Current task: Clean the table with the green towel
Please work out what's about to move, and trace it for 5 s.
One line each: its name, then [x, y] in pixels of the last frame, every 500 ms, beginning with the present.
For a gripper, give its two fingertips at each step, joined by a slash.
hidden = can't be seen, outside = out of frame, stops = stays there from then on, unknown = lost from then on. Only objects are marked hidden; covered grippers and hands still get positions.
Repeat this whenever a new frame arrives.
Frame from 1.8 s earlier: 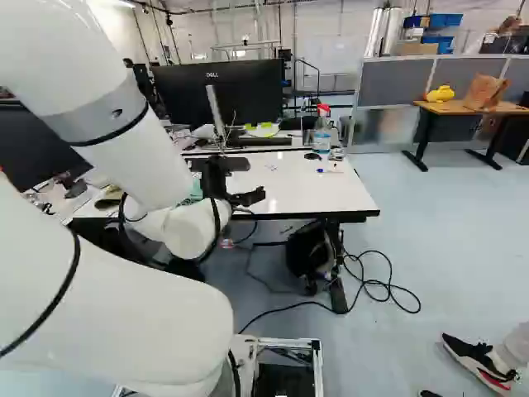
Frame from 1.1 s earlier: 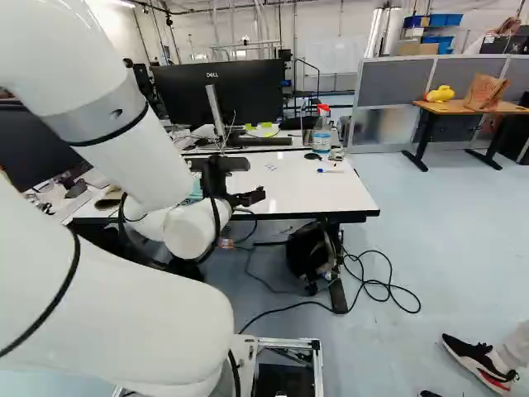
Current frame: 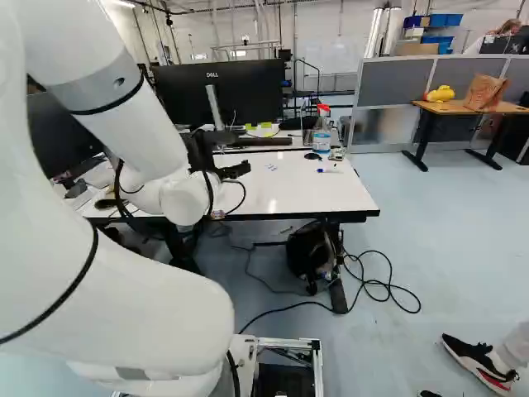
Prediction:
green towel: hidden [195, 189] [195, 189] [195, 189] [195, 189] [195, 189] [193, 192] [191, 192] [192, 184] [195, 173] [194, 172]
robot's right gripper: [211, 167]/[247, 164] [199, 166]/[235, 162] [188, 165]/[223, 160] [179, 167]/[213, 162] [178, 175]/[211, 169] [180, 184]/[212, 179] [181, 191]/[213, 187] [193, 190]/[203, 189] [197, 181]/[203, 180] [199, 170]/[205, 170] [197, 166]/[203, 165]

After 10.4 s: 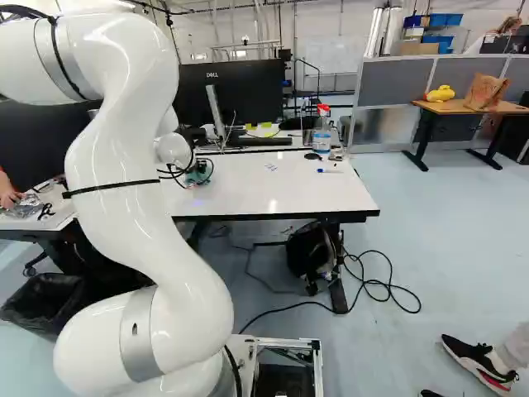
green towel: [195, 175] [200, 171] [193, 171] [185, 171] [178, 172] [173, 176] [172, 177] [174, 172] [185, 161] [197, 160] [209, 160]
robot's right gripper: [200, 175]/[205, 174] [203, 170]/[208, 170] [200, 168]/[205, 167] [187, 167]/[192, 166] [180, 172]/[185, 171] [175, 177]/[180, 176] [174, 178]/[180, 177] [177, 171]/[183, 170] [187, 161]/[193, 160] [199, 159]/[205, 159] [212, 158]/[217, 157]

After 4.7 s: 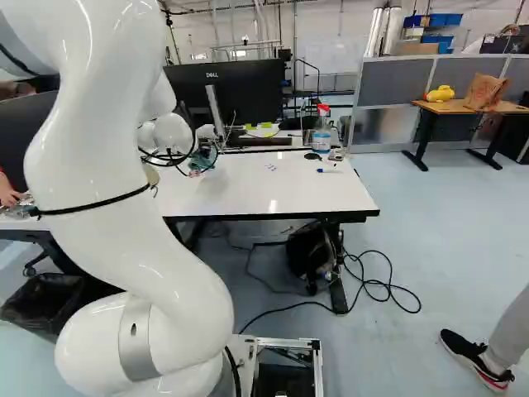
green towel: [202, 160] [213, 160] [225, 157] [236, 155] [248, 154] [260, 153] [270, 153] [272, 154] [273, 160] [273, 167] [274, 170]
robot's right gripper: [204, 158]/[210, 158] [216, 157]/[222, 157] [228, 155]/[233, 155] [240, 153]/[245, 153] [252, 152]/[257, 152] [263, 152]/[268, 152] [274, 151]/[279, 152] [275, 152]/[280, 152] [275, 158]/[280, 159] [275, 166]/[280, 166] [276, 169]/[280, 170]

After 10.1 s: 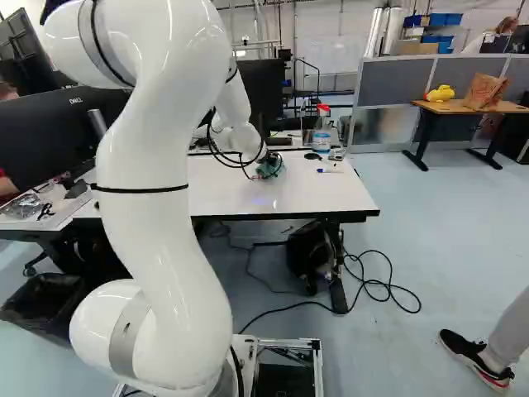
green towel: [270, 169] [261, 169] [260, 173] [261, 176] [262, 169] [262, 161] [262, 155] [260, 153] [260, 154] [260, 161] [260, 163]
robot's right gripper: [271, 166]/[276, 167] [263, 166]/[268, 167] [263, 171]/[268, 172] [264, 175]/[269, 176] [264, 169]/[269, 169] [264, 160]/[269, 160] [263, 155]/[268, 155] [262, 151]/[267, 151] [262, 152]/[267, 152] [263, 159]/[267, 159] [263, 161]/[267, 161]

